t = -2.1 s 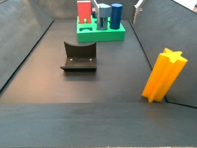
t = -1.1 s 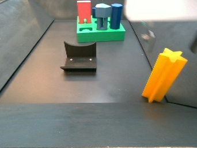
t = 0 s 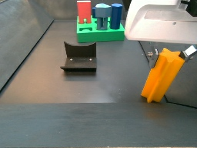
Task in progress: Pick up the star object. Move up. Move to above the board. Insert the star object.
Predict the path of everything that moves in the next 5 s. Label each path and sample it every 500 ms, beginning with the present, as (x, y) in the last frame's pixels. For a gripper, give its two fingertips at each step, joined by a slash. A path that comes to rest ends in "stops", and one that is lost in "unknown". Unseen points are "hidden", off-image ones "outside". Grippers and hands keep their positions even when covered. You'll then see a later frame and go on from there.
yellow star-shaped peg: (162, 76) (161, 75) (166, 66) (175, 54) (184, 41) (188, 25) (157, 10) (135, 4) (123, 2) hidden hidden
gripper: (156, 66)/(172, 68) (155, 66)/(171, 68) (159, 54)/(177, 55) (170, 38)/(191, 40) (192, 4)/outside outside outside outside outside outside outside

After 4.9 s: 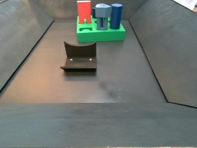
yellow star-shaped peg: hidden hidden (112, 3) (111, 5) (111, 7) (111, 9) (112, 10) (112, 10) (113, 10) stops
gripper: outside outside outside outside outside outside outside outside outside outside outside/(116, 0)

